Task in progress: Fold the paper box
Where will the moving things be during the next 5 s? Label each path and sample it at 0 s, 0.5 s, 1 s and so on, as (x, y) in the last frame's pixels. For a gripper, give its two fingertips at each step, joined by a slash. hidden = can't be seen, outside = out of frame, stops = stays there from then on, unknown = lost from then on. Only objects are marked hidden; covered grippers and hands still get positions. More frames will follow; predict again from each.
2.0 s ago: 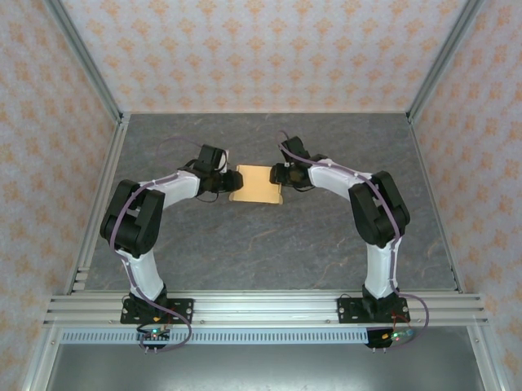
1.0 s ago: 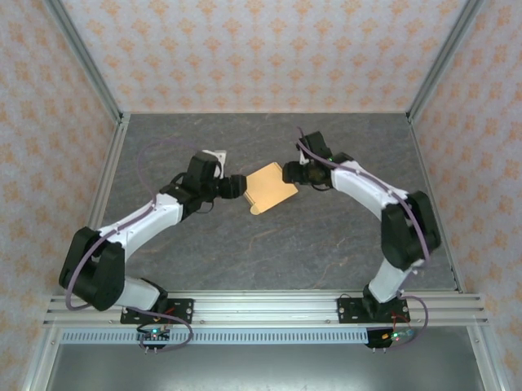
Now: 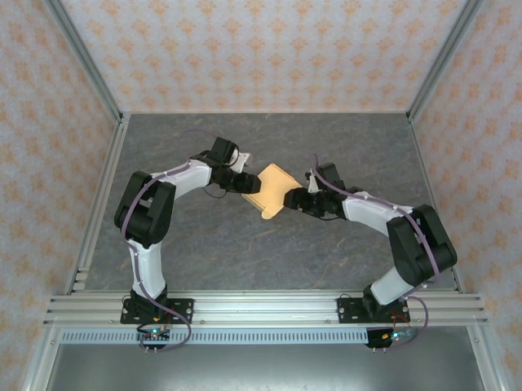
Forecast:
robot's left gripper: (246, 188)/(259, 189) (249, 177)/(261, 178) (249, 182)/(258, 182) (249, 184)/(256, 183) (251, 186)/(257, 185) (253, 188)/(259, 187) (255, 189)/(262, 188) (256, 189)/(264, 188) (257, 189)/(264, 188) (258, 190)/(265, 189) (263, 200)/(271, 199)
robot's right gripper: (286, 202)/(300, 207) (282, 201)/(288, 205) (281, 199)/(284, 200) (282, 196)/(283, 196) (283, 193)/(283, 193) (284, 190)/(284, 190) (286, 192)/(286, 192) (287, 190)/(287, 190) (287, 190)/(287, 190) (286, 186)/(286, 186) (283, 185)/(283, 185)

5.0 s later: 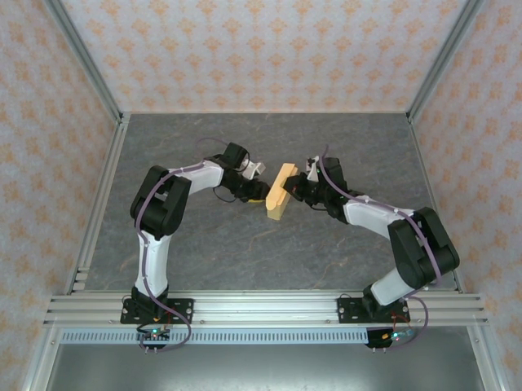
tan cardboard box: (281, 191) (281, 191) (281, 191) (282, 191) (283, 191) (276, 187) (272, 195) (274, 212) (279, 215) stops
robot's left gripper: (263, 200)/(271, 199) (238, 191)/(253, 192) (259, 197)/(278, 207) (268, 195)/(283, 204) (271, 197)/(281, 203) (260, 192)/(268, 199) (254, 193)/(257, 203) (257, 206)/(257, 216) (260, 204)/(259, 218) (262, 203)/(261, 213) (261, 203)/(260, 212)
robot's right gripper: (283, 185)/(283, 185) (283, 185)/(283, 185) (283, 185)/(283, 185) (283, 185)/(283, 185) (285, 185)/(285, 185) (297, 174)/(305, 176) (305, 189)/(316, 185) (299, 199)/(309, 193) (300, 199)/(311, 194) (306, 200)/(318, 196) (308, 209)/(318, 204)

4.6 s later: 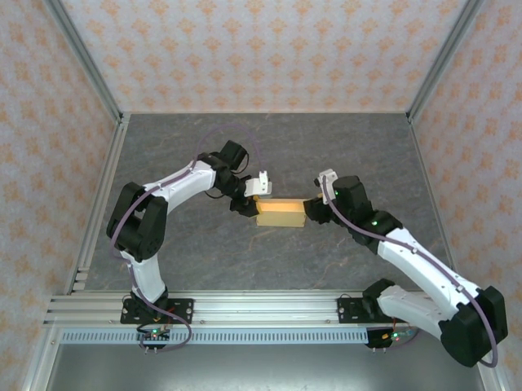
robot's left gripper: (261, 203)/(261, 212) (261, 203)/(260, 212) (262, 204)/(261, 212) (262, 203)/(261, 212) (263, 202)/(263, 211) (263, 201)/(263, 210) (263, 200)/(263, 209) (262, 197)/(263, 211) (256, 191)/(259, 208) (251, 193)/(259, 205) (256, 195)/(259, 199)
robot's right gripper: (307, 202)/(319, 197) (307, 209)/(317, 204) (308, 207)/(311, 206) (310, 199)/(310, 199) stops

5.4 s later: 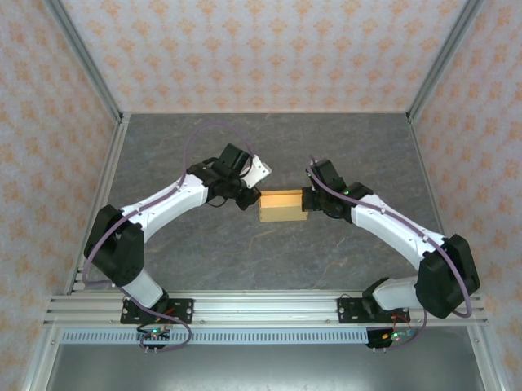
robot's left gripper: (258, 196)/(258, 196) (259, 194)/(259, 194) (261, 191)/(261, 191) (261, 189)/(261, 189) (260, 192)/(260, 192) (260, 197)/(260, 197) (258, 196)/(258, 196) (257, 196)/(257, 196) (258, 197)/(258, 197) (254, 198)/(258, 200) (245, 199)/(256, 202)
robot's right gripper: (310, 197)/(310, 197) (311, 197)/(311, 197) (311, 197)/(311, 197) (311, 197)/(311, 197) (311, 199)/(311, 199) (311, 203)/(312, 203) (310, 208)/(320, 207) (308, 195)/(321, 197) (302, 198)/(313, 202) stops

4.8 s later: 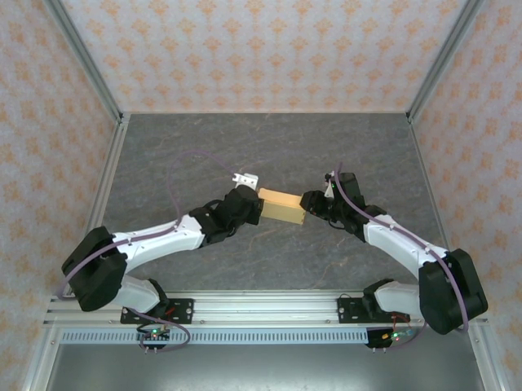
tan cardboard box: (281, 207) (281, 207) (282, 206) (283, 203) (284, 204) (283, 205) (283, 207) (283, 211) (282, 213) (280, 211) (274, 198)
robot's left gripper: (249, 197)/(258, 200) (247, 191)/(260, 194) (256, 192)/(261, 192) (260, 191)/(263, 191) (260, 192)/(262, 191) (258, 192)/(262, 191) (257, 204)/(261, 203) (255, 217)/(261, 217) (249, 206)/(260, 206) (256, 208)/(267, 206) (247, 191)/(258, 189)
robot's right gripper: (303, 200)/(310, 203) (303, 200)/(309, 203) (304, 201)/(309, 203) (307, 197)/(310, 199) (308, 196)/(309, 197) (307, 195)/(309, 195) (306, 205)/(307, 205) (307, 219)/(309, 220) (305, 215)/(315, 217) (296, 209)/(305, 212) (288, 187)/(298, 190)

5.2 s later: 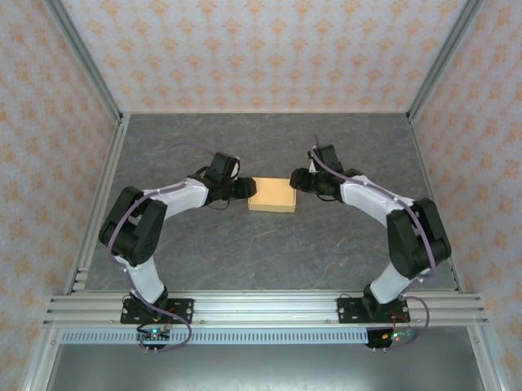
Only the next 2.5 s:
robot's left gripper: (240, 190)/(253, 188) (160, 171)/(192, 164) (150, 191)/(179, 187) (158, 184)/(187, 182) stops
robot's right gripper: (294, 180)/(306, 183) (355, 168)/(381, 174) (356, 186)/(384, 193) (351, 184)/(378, 189) (354, 178)/(381, 185) (354, 178)/(381, 185)

